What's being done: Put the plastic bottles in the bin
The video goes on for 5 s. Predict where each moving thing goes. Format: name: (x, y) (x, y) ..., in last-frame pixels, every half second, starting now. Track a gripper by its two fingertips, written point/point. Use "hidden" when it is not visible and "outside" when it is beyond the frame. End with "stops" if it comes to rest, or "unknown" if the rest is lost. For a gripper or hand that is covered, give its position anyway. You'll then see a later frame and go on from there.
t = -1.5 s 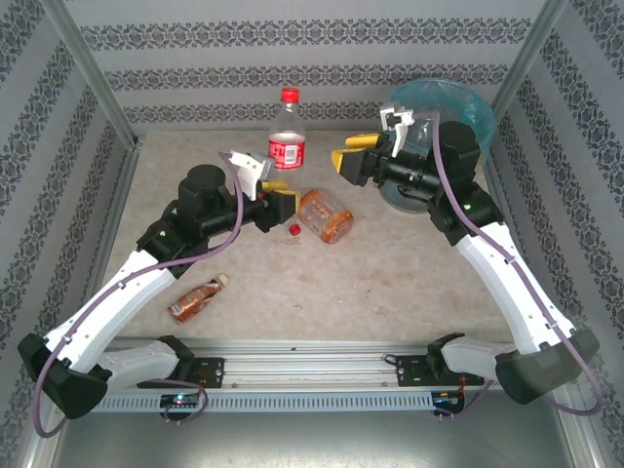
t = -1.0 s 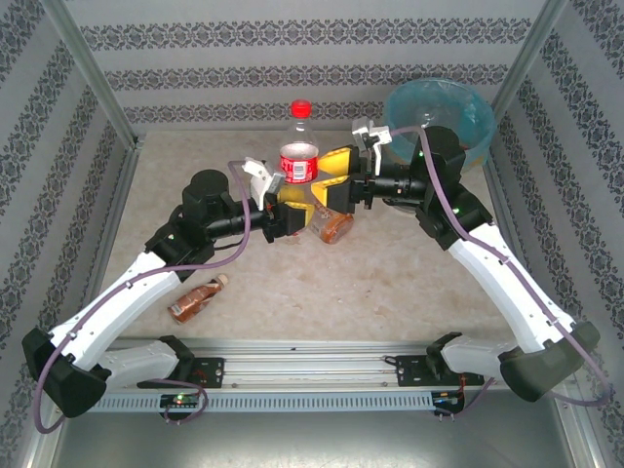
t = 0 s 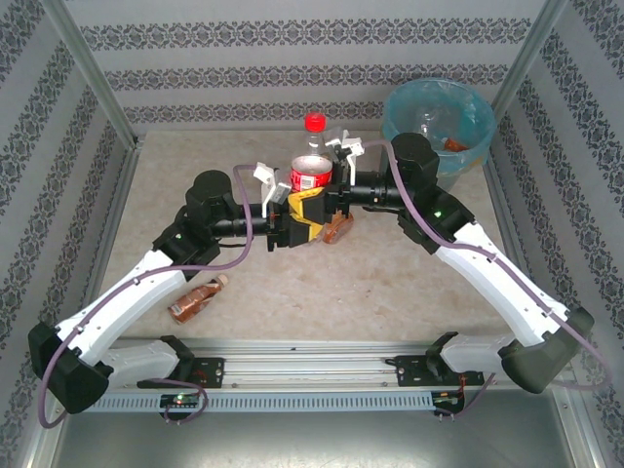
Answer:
large clear cola bottle with red cap: (309, 181) (325, 166) (340, 151) (360, 136) (398, 125) (435, 114) (454, 110) (446, 115) (438, 121) (444, 120) (444, 128)
robot's left gripper: (319, 211)/(323, 225) (320, 212)/(323, 226) (303, 200)/(316, 233) (283, 187)/(308, 215) (280, 187)/(307, 213) (279, 190)/(306, 214) (277, 193)/(305, 217) (274, 192)/(303, 215) (275, 194)/(304, 217) stops
robot's right gripper: (289, 199)/(296, 175) (289, 196)/(293, 179) (291, 187)/(298, 172) (343, 133)/(355, 125) (406, 80)/(426, 76) (434, 87)/(453, 86) (456, 108)/(475, 108) (444, 114)/(473, 114) (449, 98)/(479, 98) (445, 84)/(470, 85) (444, 100)/(460, 100)

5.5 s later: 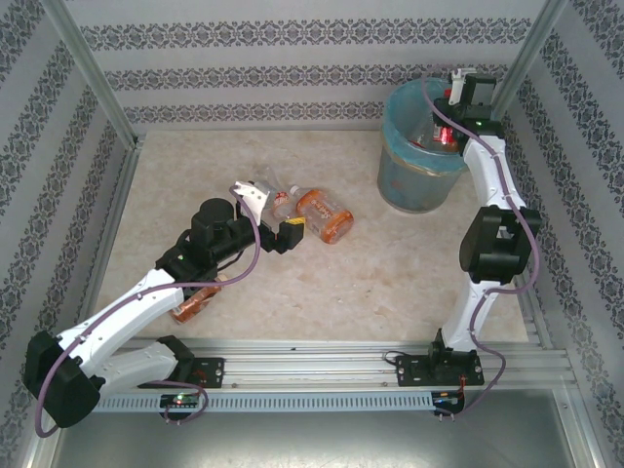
small brown coffee bottle: (196, 300) (196, 300) (196, 300) (196, 300) (196, 301) (197, 302) (197, 303) (196, 305) (200, 269) (240, 236) (274, 208)
robot's left gripper: (275, 199)/(304, 220) (273, 199)/(303, 220) (241, 195)/(279, 206) (214, 222)/(245, 249) (211, 270)/(228, 289) (214, 280)/(229, 295) (215, 283)/(227, 295) (216, 284)/(224, 291) (217, 240)/(226, 246) (237, 190)/(248, 192) (263, 169)/(270, 172)
robot's right gripper: (443, 106)/(458, 106) (442, 111)/(463, 111) (437, 81)/(476, 84) (392, 99)/(434, 95) (375, 138)/(417, 126) (375, 139)/(417, 127) (375, 139)/(417, 127) (375, 140)/(417, 126) (369, 142)/(409, 128) (313, 177)/(340, 152) (275, 215)/(291, 187)

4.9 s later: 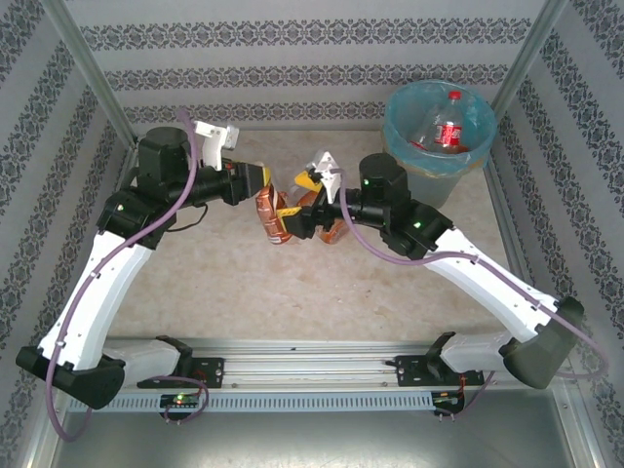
small brown coffee bottle: (272, 210) (281, 201) (282, 199) (283, 198) (348, 154) (414, 109) (435, 95) (424, 119) (420, 132) hidden hidden
robot's left gripper: (259, 170)/(268, 173) (268, 165)/(274, 169) (269, 162)/(275, 166) (268, 160)/(274, 164) (237, 152)/(263, 161) (237, 164)/(264, 168) (238, 169)/(264, 172) (240, 174)/(268, 176) (258, 197)/(284, 192) (264, 205)/(289, 198) (259, 203)/(281, 196)
robot's right gripper: (278, 212)/(295, 183) (271, 218)/(281, 197) (269, 218)/(279, 196) (269, 219)/(277, 202) (287, 203)/(297, 188) (387, 129)/(406, 124) (415, 107)/(436, 107) (407, 109)/(438, 109) (403, 102)/(434, 101) (366, 122)/(398, 113) (367, 127)/(399, 117)

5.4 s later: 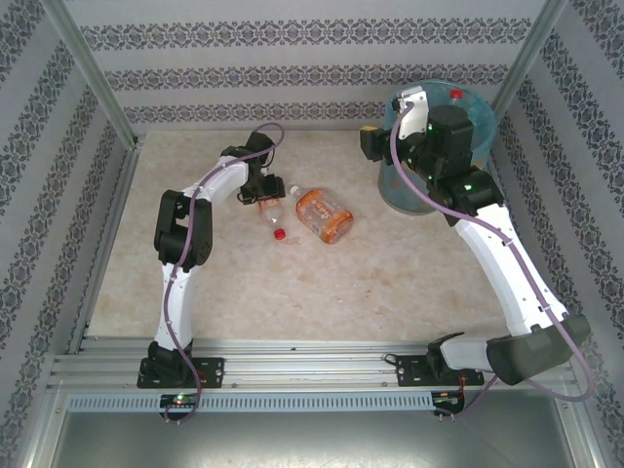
slim clear cola bottle with red cap: (268, 201) (269, 190) (270, 180) (271, 170) (289, 175) (293, 177) (325, 147) (398, 88) (410, 88) (415, 96) (419, 104)
robot's left gripper: (257, 201)/(277, 198) (246, 213)/(268, 213) (245, 211)/(263, 211) (275, 169)/(290, 175) (300, 173)/(309, 184) (307, 176)/(315, 189) (295, 168)/(314, 192) (286, 163)/(309, 185) (284, 172)/(311, 186) (287, 180)/(315, 188) (291, 181)/(319, 186)
robot's right gripper: (366, 129)/(398, 119) (370, 132)/(402, 122) (367, 134)/(398, 124) (314, 142)/(335, 132) (285, 163)/(297, 151) (276, 164)/(284, 156) (310, 128)/(321, 123) (385, 67)/(403, 63) (399, 60)/(420, 57) (416, 86)/(438, 85) (413, 100)/(432, 100)

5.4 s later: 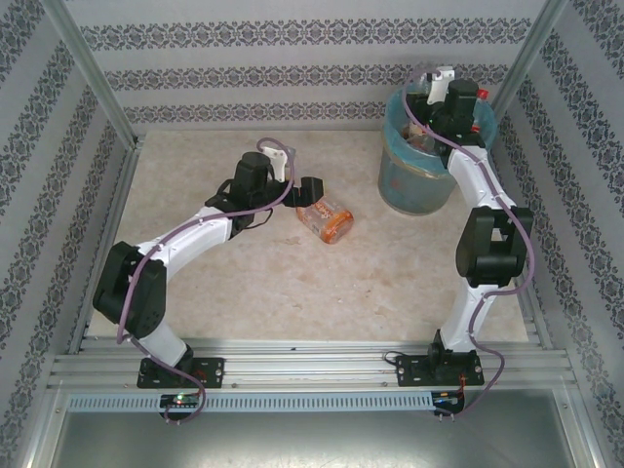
slim clear cola bottle with red cap: (422, 110) (419, 114) (415, 118) stops
robot's left gripper: (295, 182)/(322, 185) (296, 182)/(322, 185) (296, 183)/(323, 185) (296, 184)/(322, 186) (310, 184)/(341, 183) (302, 215)/(335, 204) (309, 216)/(340, 203) (284, 227)/(312, 210) (239, 230)/(265, 208) (224, 241)/(252, 221) (224, 246)/(252, 227)
robot's right gripper: (413, 96)/(427, 95) (410, 81)/(426, 79) (400, 93)/(430, 89) (411, 75)/(444, 71) (399, 76)/(424, 72) (374, 110)/(403, 103) (357, 144)/(381, 138) (337, 167)/(357, 164) (285, 176)/(304, 171) (287, 195)/(304, 188) (290, 203)/(303, 196)

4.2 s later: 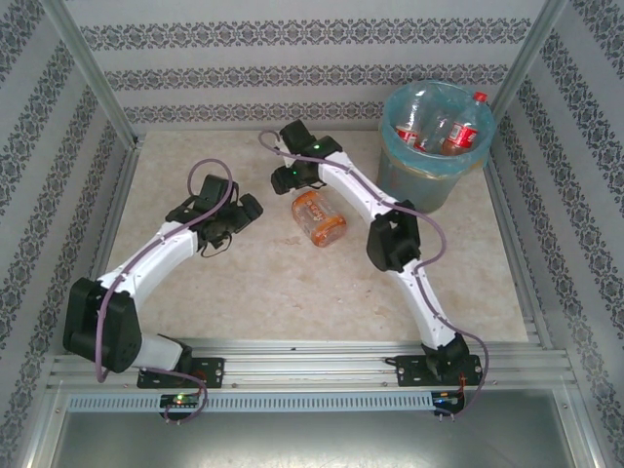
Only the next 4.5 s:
wide bottle with orange label: (318, 216) (319, 217) (323, 229) (326, 222) (342, 197) (366, 160) (389, 130) (408, 129) (428, 128) (439, 128)
robot's left gripper: (227, 232)/(254, 211) (224, 245)/(252, 225) (226, 247)/(253, 227) (228, 247)/(255, 228) (229, 240)/(256, 220) (237, 219)/(264, 199) (296, 178)/(326, 167) (317, 174)/(347, 165) (319, 179)/(349, 171) (319, 179)/(349, 170)
robot's right gripper: (281, 187)/(299, 180) (289, 197)/(303, 190) (293, 209)/(304, 202) (295, 206)/(302, 202) (287, 162)/(295, 157) (303, 108)/(313, 104) (388, 53)/(399, 52) (438, 20)/(453, 18) (429, 77)/(440, 77) (440, 79)/(458, 81)

